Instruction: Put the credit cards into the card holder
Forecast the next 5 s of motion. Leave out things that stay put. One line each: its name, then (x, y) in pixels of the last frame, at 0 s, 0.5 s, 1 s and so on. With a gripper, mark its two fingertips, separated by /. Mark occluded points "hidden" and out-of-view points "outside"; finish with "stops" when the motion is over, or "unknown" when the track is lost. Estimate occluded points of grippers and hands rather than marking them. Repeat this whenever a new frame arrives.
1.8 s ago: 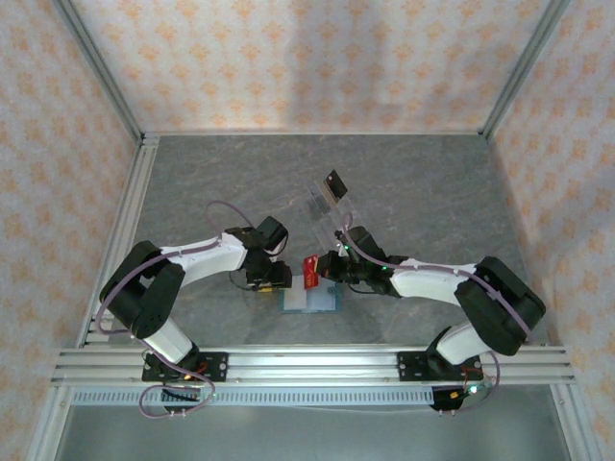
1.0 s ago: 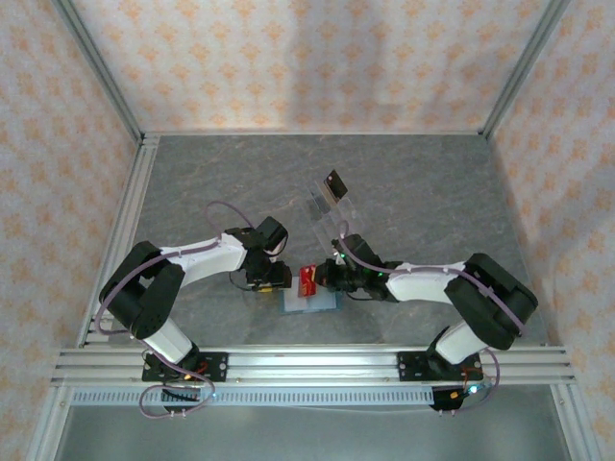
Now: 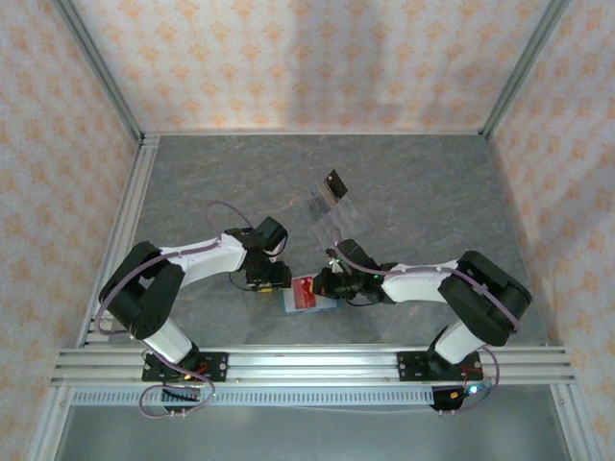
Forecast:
red credit card: (304, 293) (300, 293) (296, 293) (293, 293) (292, 294) (290, 295) (290, 295) (291, 295) (287, 296) (283, 298) (283, 298)
blue card holder: (310, 294) (308, 294) (305, 295) (304, 295) (304, 295) (304, 295) (304, 295) (305, 295) (303, 295) stops
robot's left gripper: (272, 288)/(286, 287) (272, 288)/(286, 287) (272, 290)/(287, 288) (267, 286)/(284, 284) (265, 292)/(281, 289) (265, 292)/(281, 289) (266, 294)/(283, 291) (266, 295)/(283, 293) (266, 296)/(283, 293) (259, 298)/(277, 294) (232, 299)/(253, 293)
robot's right gripper: (313, 288)/(313, 288) (303, 290)/(303, 290) (296, 289)/(300, 290) (294, 271)/(305, 272) (308, 277)/(317, 275) (313, 281)/(322, 278) (317, 280)/(317, 280) (316, 277)/(317, 277) (301, 278)/(301, 278) (284, 279)/(289, 280) (270, 281)/(280, 283)

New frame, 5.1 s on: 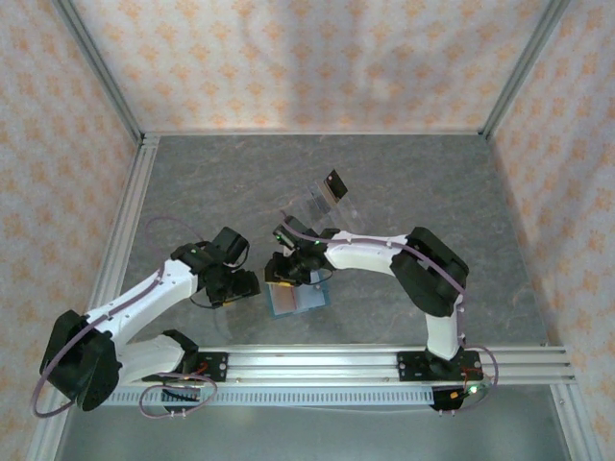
black credit card: (335, 186) hidden hidden (335, 186) (333, 186) (333, 181) (335, 181) (317, 244) (301, 271) (299, 276) (298, 276)
robot's left gripper: (232, 299)/(253, 293) (243, 294)/(265, 287) (252, 291)/(274, 285) (253, 292)/(275, 286) (253, 292)/(275, 286) (251, 291)/(273, 286) (257, 295)/(279, 291) (259, 299)/(277, 297) stops
robot's right gripper: (269, 280)/(278, 282) (292, 222)/(306, 224) (335, 181)/(345, 183) (334, 179)/(345, 180) (334, 182)/(338, 182) (336, 179)/(336, 179) (338, 176)/(339, 176) (320, 246)/(320, 246) (298, 272)/(299, 272) stops

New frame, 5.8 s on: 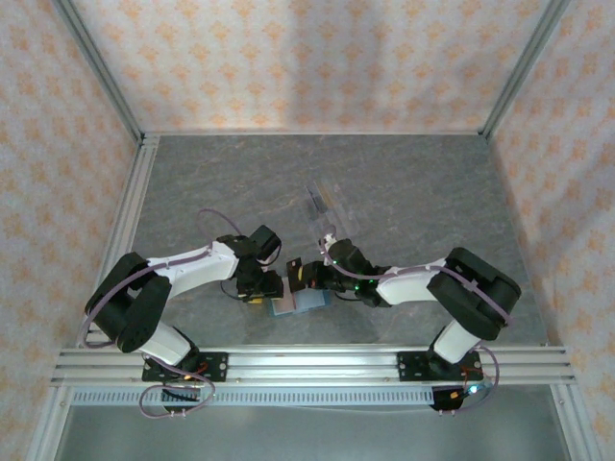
black credit card: (297, 276) (296, 282) (295, 288) (293, 292) (291, 294) stops
robot's left gripper: (261, 298)/(277, 297) (262, 298)/(277, 297) (262, 298)/(277, 297) (262, 299)/(278, 297) (264, 294)/(278, 292) (270, 296)/(270, 296) stops
robot's right gripper: (300, 273)/(301, 273) (300, 278)/(300, 278) (300, 286)/(300, 286) (299, 291)/(299, 291) (297, 292)/(297, 292) (295, 290)/(295, 290) (291, 290)/(292, 290) (289, 291)/(293, 292) (291, 283)/(303, 284) (297, 272)/(307, 270) (307, 283)/(317, 280)

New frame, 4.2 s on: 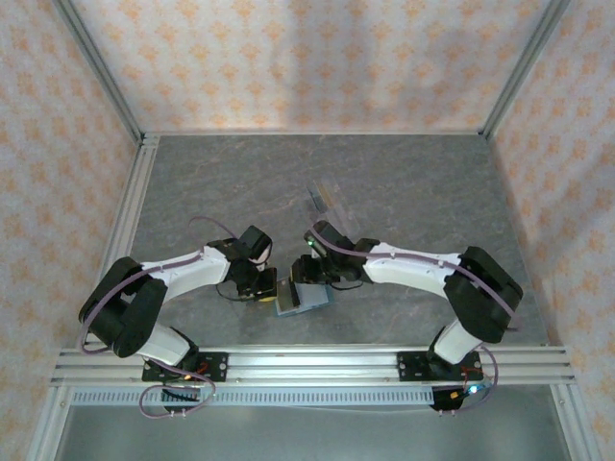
robot's right gripper: (296, 276)/(306, 276) (304, 278)/(314, 276) (308, 286)/(317, 282) (312, 283)/(312, 283) (309, 275)/(309, 275) (307, 281)/(308, 280) (307, 281)/(307, 281) (299, 284)/(299, 284) (283, 286)/(290, 286) (285, 288)/(296, 289) (291, 288)/(303, 289)

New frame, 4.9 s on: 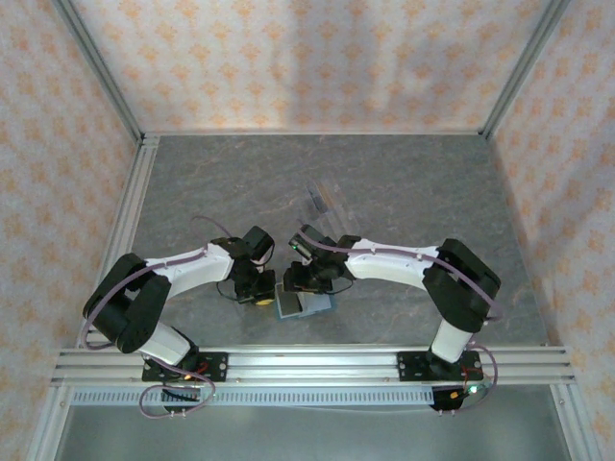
orange credit card: (325, 195) (325, 195) (325, 195) (325, 195) (325, 195) (325, 195) (325, 195) (325, 195) (322, 195) (318, 194) (312, 192)
robot's left gripper: (270, 300)/(271, 300) (270, 300)/(271, 300) (270, 300)/(271, 300) (269, 297)/(270, 297) (247, 292)/(255, 290) (244, 290)/(259, 285) (247, 290)/(264, 284) (250, 287)/(267, 281) stops
robot's right gripper: (288, 288)/(302, 289) (301, 285)/(301, 285) (290, 286)/(296, 286) (279, 291)/(288, 291) (266, 289)/(277, 290) (272, 252)/(287, 255) (304, 180)/(338, 185) (309, 186)/(322, 185) (316, 191)/(322, 190) (321, 189)/(321, 189) (319, 176)/(319, 176)

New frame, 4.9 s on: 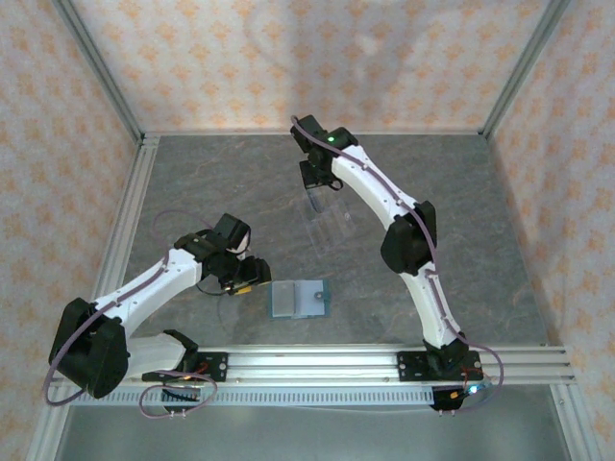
orange credit card: (312, 184) (311, 221) (311, 257) (305, 272) (300, 280) (299, 284) (297, 287) (295, 292) (293, 296) (291, 297) (287, 297)
robot's left gripper: (251, 286)/(267, 280) (256, 293)/(274, 288) (265, 295)/(281, 293) (268, 297)/(280, 296) (268, 298)/(279, 296) (268, 298)/(279, 296) (268, 297)/(279, 296) (268, 297)/(279, 296) (269, 298)/(280, 296) (271, 288)/(275, 287) (270, 301)/(270, 301)
robot's right gripper: (320, 180)/(320, 180) (324, 208)/(324, 208) (318, 258)/(319, 258) (313, 268)/(313, 268) (308, 280)/(308, 280) (305, 282)/(305, 282) (306, 284)/(306, 284) (304, 290)/(304, 290) (302, 296)/(303, 296) stops

